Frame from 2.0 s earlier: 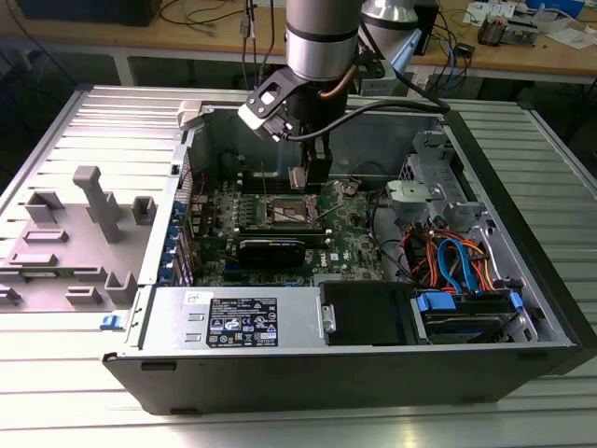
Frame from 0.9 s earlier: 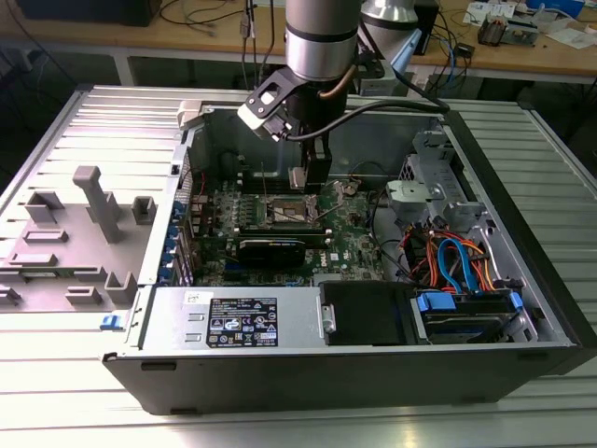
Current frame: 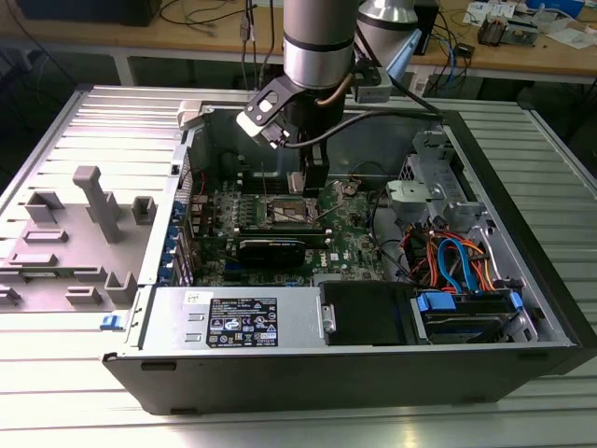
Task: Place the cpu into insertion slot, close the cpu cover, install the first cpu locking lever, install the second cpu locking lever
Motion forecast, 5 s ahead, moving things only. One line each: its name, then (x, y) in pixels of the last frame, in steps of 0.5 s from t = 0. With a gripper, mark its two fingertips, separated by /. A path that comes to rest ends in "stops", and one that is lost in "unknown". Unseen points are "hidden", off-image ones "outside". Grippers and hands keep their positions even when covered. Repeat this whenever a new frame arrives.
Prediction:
silver CPU chip: (302, 182) (302, 185) (301, 187) (299, 189) (298, 191) (297, 193) (295, 195) (294, 196) (294, 197) (291, 202) (288, 206)
gripper: (310, 195)/(307, 174) (309, 199)/(307, 178) (307, 200)/(305, 180) (306, 201)/(305, 180) (305, 205)/(303, 184) (303, 208)/(302, 188) (302, 209)/(300, 188) (300, 209)/(299, 189) (299, 208)/(298, 188) (297, 213)/(296, 193) (293, 217)/(292, 197)

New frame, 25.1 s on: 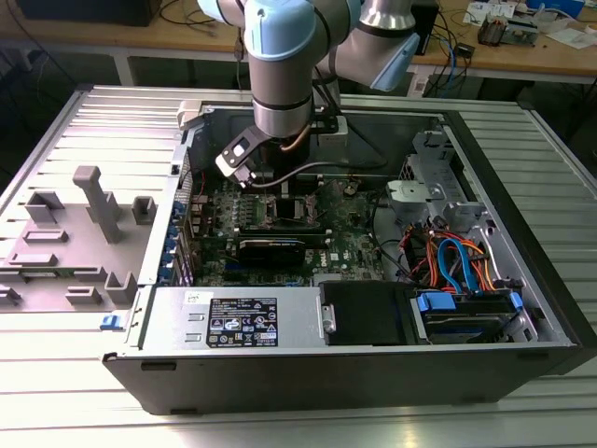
gripper: (286, 222)/(286, 200) (286, 221)/(285, 199) (285, 218)/(284, 196) (286, 214)/(286, 201) (286, 208)/(286, 207) stops

